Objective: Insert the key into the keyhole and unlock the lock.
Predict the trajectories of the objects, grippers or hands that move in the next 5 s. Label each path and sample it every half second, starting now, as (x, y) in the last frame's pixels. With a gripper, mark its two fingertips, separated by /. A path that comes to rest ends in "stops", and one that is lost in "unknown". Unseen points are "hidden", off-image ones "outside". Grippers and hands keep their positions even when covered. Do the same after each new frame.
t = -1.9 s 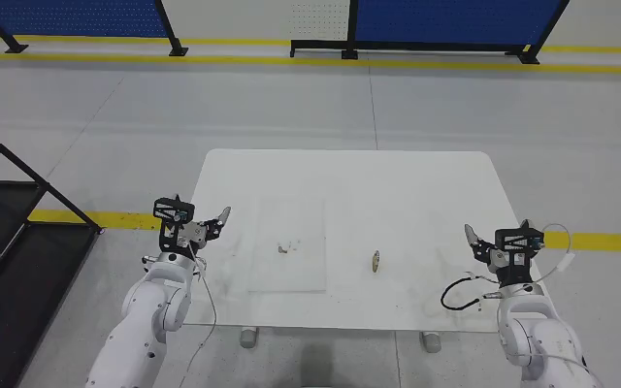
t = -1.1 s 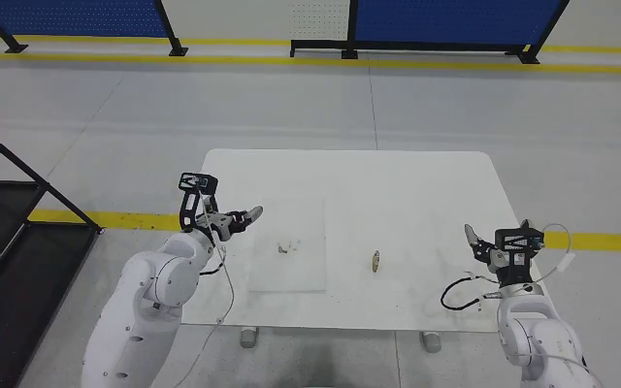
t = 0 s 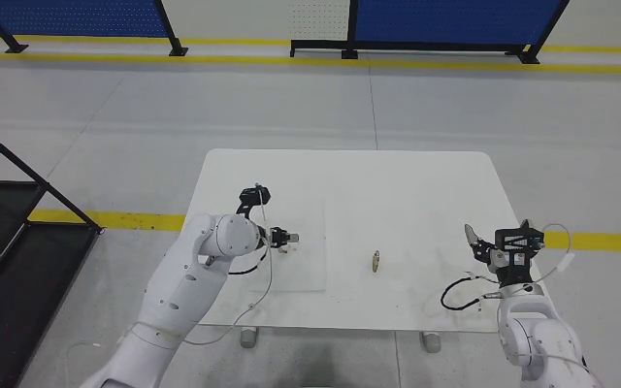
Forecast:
small silver key: (282, 249) (282, 249) (282, 249) (282, 249) (282, 249) (283, 249) (286, 243) (292, 239) (286, 245) (281, 242) (275, 238)
robot's left gripper: (254, 238)/(301, 237) (262, 243)/(297, 242) (271, 245)/(290, 245) (277, 248)/(287, 248) (280, 249)/(283, 249) (281, 249)/(284, 249) (284, 241)/(284, 241) (293, 237)/(294, 237) (286, 244)/(287, 244) (276, 239)/(276, 238) (273, 236)/(273, 235)

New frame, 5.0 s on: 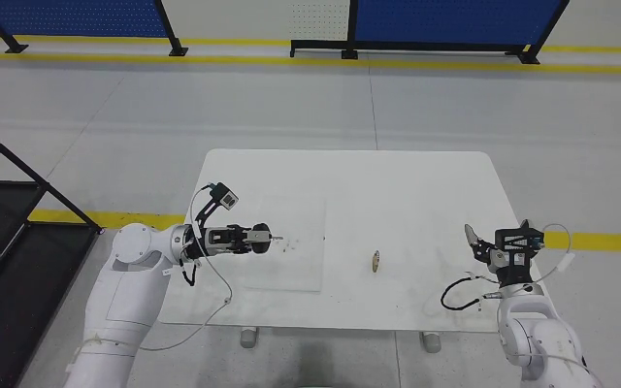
robot's right gripper: (458, 228)/(524, 223) (442, 235)/(504, 226) (389, 250)/(443, 227) (364, 254)/(414, 233) (361, 247)/(413, 235) (361, 247)/(413, 236) (352, 250)/(400, 241) (354, 255)/(403, 247) (351, 260)/(400, 251) (351, 265)/(399, 255) (360, 267)/(382, 263)

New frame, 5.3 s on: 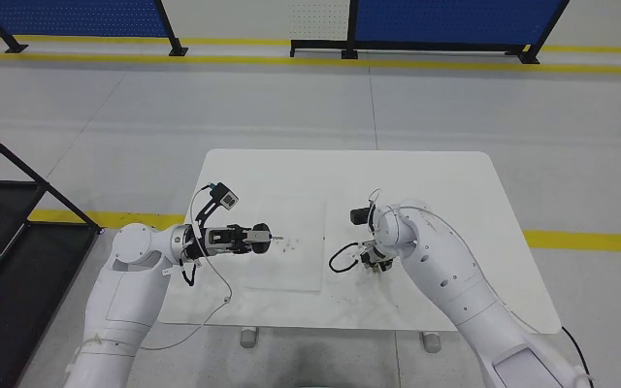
small silver key: (275, 238) (275, 238) (275, 238) (275, 238) (275, 238) (275, 238) (275, 238) (288, 236) (308, 235) (317, 237) (324, 239)
brass padlock: (376, 262) (376, 255) (374, 244) (369, 239) (364, 233) (360, 228) (358, 225) (358, 225) (357, 227) (354, 233) (353, 234)
robot's left gripper: (273, 236)/(273, 235) (273, 236)/(273, 235) (273, 236)/(273, 235) (273, 236)/(273, 235) (273, 236)/(273, 235) (273, 236)/(273, 235) (273, 236)/(273, 235) (281, 232)/(281, 232) (307, 234)/(307, 234) (314, 236)/(314, 236) (322, 237)/(322, 237)
robot's right gripper: (362, 267)/(379, 263) (373, 257)/(374, 257) (365, 249)/(366, 249) (358, 233)/(358, 233) (355, 235)/(355, 235) (353, 229)/(353, 229) (350, 226)/(350, 226) (350, 226)/(350, 226) (350, 226)/(350, 227) (346, 235)/(346, 235) (345, 236)/(345, 236)

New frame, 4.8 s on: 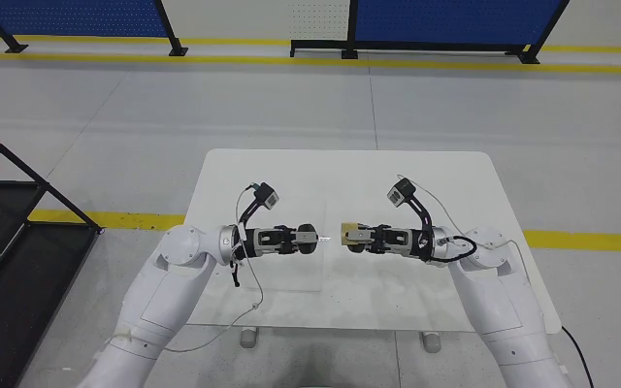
small silver key: (322, 239) (328, 239) (331, 237) (334, 235) (334, 234) (327, 232) (310, 231) (299, 212) (302, 206) (303, 204) (307, 210)
robot's left gripper: (319, 236)/(319, 236) (324, 237)/(324, 236) (328, 234)/(328, 234) (330, 233)/(330, 232) (331, 232)/(331, 232) (324, 230)/(324, 229) (309, 229)/(309, 229) (298, 211)/(298, 212) (302, 205)/(302, 206) (302, 205)/(302, 205) (307, 211)/(307, 212)

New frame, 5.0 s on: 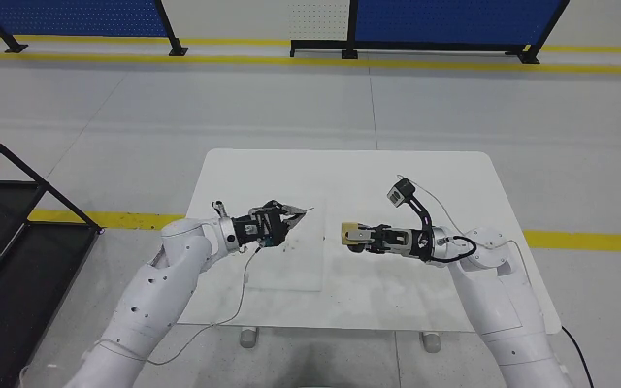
small silver key: (307, 210) (307, 218) (309, 221) (313, 226) (318, 231) (322, 237) (327, 238) (330, 238) (333, 237) stops
robot's left gripper: (307, 211)/(307, 212) (303, 220)/(303, 221) (308, 224)/(308, 224) (312, 234)/(312, 234) (318, 239)/(318, 239) (322, 239)/(321, 239) (325, 241)/(325, 241) (327, 240)/(327, 240) (330, 240)/(330, 240) stops

